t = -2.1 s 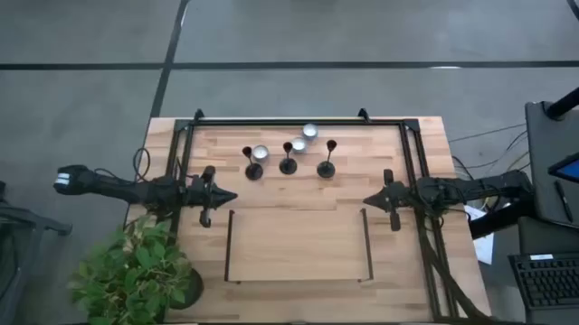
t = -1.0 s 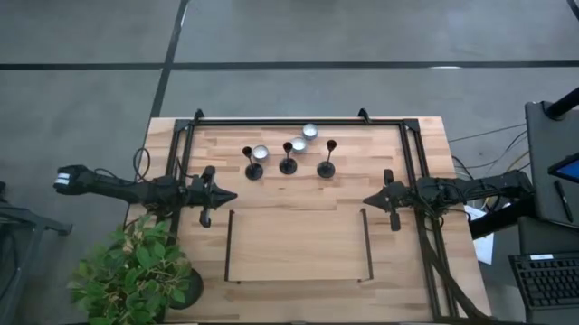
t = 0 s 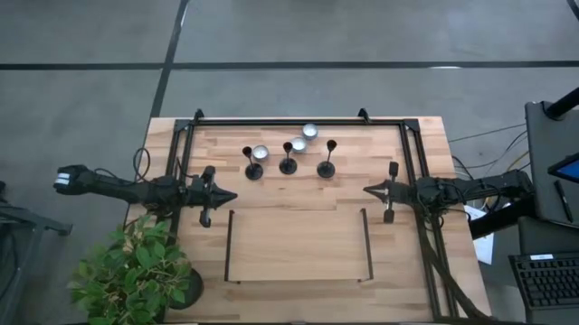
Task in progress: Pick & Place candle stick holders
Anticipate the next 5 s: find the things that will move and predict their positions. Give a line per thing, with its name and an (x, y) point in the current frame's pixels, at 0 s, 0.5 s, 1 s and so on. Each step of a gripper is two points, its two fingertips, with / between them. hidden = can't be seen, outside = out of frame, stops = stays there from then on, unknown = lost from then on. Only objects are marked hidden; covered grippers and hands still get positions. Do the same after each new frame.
robot's right gripper: (362, 190)/(362, 190) (363, 185)/(363, 185) (362, 193)/(362, 193) (366, 176)/(366, 176) (365, 172)/(365, 172) (350, 165)/(353, 158) (327, 159)/(331, 149) (319, 156)/(323, 149) (320, 151)/(322, 147) (321, 148)/(322, 148) (330, 143)/(331, 142)

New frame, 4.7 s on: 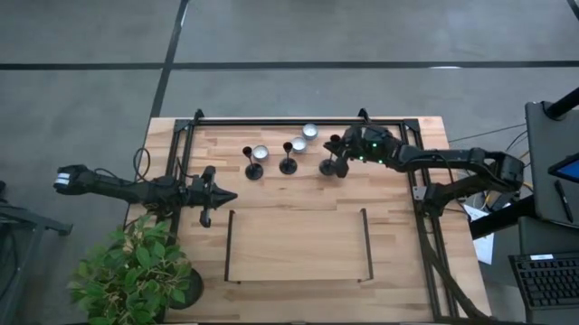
black candlestick holder: (329, 158) (337, 178) (344, 198) (351, 218) stops
robot's left gripper: (238, 197)/(238, 197) (238, 197)/(238, 197) (238, 197)/(238, 197) (238, 197)/(238, 197) (238, 197)/(238, 197) (238, 197)/(238, 197) (238, 197)/(238, 197) (238, 197)/(238, 197) (239, 200)/(239, 200) (236, 206)/(236, 206) (235, 176)/(235, 176)
robot's right gripper: (323, 145)/(324, 144) (336, 149)/(336, 148) (345, 187)/(345, 186) (344, 216)/(344, 215) (343, 217)/(343, 215) (345, 218)/(342, 211) (350, 217)/(344, 202) (353, 200)/(348, 178) (350, 160)/(353, 143) (343, 170)/(346, 155) (342, 169)/(345, 154)

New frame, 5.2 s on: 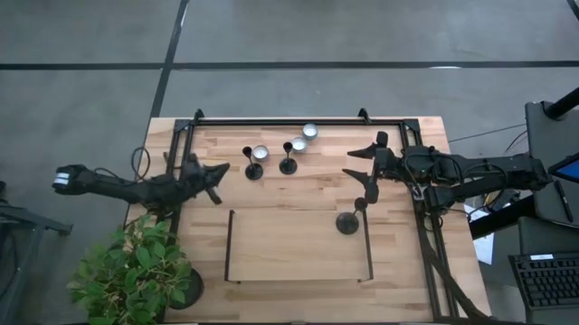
black candlestick holder: (252, 165) (252, 165) (252, 165) (252, 165) (255, 163) (268, 165) (284, 200) (300, 222) (299, 232) stops
robot's left gripper: (232, 167)/(232, 167) (238, 163)/(239, 164) (247, 158)/(253, 164) (251, 154)/(258, 159) (257, 154)/(257, 154) (269, 154)/(269, 154) (288, 195)/(288, 195) (307, 216)/(307, 216) (306, 230)/(305, 231) (307, 231)/(303, 238) (300, 214)/(293, 231)
robot's right gripper: (342, 169)/(345, 155) (342, 169)/(345, 155) (342, 169)/(345, 155) (342, 169)/(345, 155) (342, 170)/(345, 155) (342, 171)/(345, 156) (344, 168)/(347, 154) (351, 164)/(355, 149) (353, 169)/(356, 153) (361, 170)/(361, 153) (357, 213)/(350, 193)

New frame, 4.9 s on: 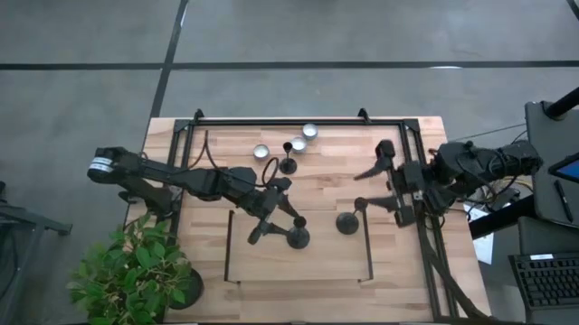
black candlestick holder: (298, 234) (298, 234) (298, 234) (298, 234) (298, 234) (298, 234) (298, 234) (298, 234) (304, 240) (319, 249) (339, 255)
robot's left gripper: (301, 218)/(294, 234) (297, 206)/(291, 224) (281, 195)/(275, 214) (275, 189)/(270, 209) stops
robot's right gripper: (358, 202)/(353, 182) (348, 253)/(342, 233) (322, 258)/(325, 239) (316, 273)/(320, 255) (310, 269)/(316, 253) (297, 250)/(306, 236) (293, 233)/(303, 221) (291, 230)/(299, 220) (296, 229)/(296, 228) (316, 246)/(316, 246) (338, 250)/(338, 250)

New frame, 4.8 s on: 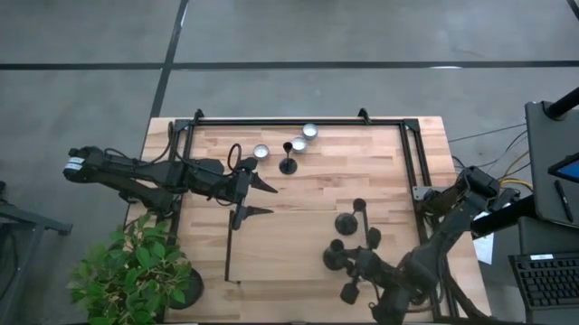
black candlestick holder: (335, 256) (344, 253) (354, 250) (353, 248) (353, 247) (352, 245) (352, 246) stops
robot's left gripper: (277, 191)/(273, 210) (277, 192)/(273, 210) (277, 192)/(273, 210) (277, 192)/(273, 211) (278, 193)/(274, 212) (278, 193)/(274, 211) (278, 189)/(276, 207) (274, 170)/(279, 186) (282, 170)/(287, 185) stops
robot's right gripper: (331, 250)/(331, 249) (349, 247)/(349, 246) (350, 244)/(351, 243) (349, 244)/(352, 240) (349, 238)/(349, 238) (348, 237)/(348, 237) (346, 240)/(349, 235) (350, 260)/(356, 246) (349, 260)/(355, 247) (346, 246)/(352, 236) (354, 248)/(360, 238)

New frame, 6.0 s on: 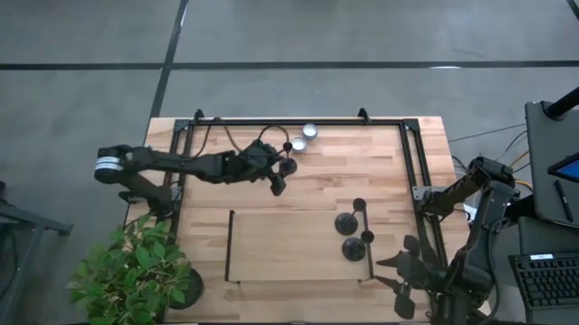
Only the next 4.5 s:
black candlestick holder: (288, 161) (288, 161) (287, 160) (287, 162) (291, 184) (295, 207) (307, 225) (320, 244) (325, 251) (326, 253)
robot's left gripper: (284, 157)/(292, 169) (283, 147)/(292, 158) (286, 145)/(292, 153) (292, 148)/(293, 149) (296, 155)/(296, 156) (293, 195)/(292, 196) (312, 224)/(311, 225) (328, 242)/(328, 244) (330, 243)/(328, 247) (320, 236)/(315, 249)
robot's right gripper: (373, 276)/(376, 264) (373, 278)/(374, 268) (372, 278)/(373, 269) (372, 277)/(373, 270) (372, 275)/(372, 270) (372, 275)/(372, 269) (372, 275)/(372, 270) (372, 275)/(372, 270) (372, 275)/(372, 270) (365, 283)/(366, 276)

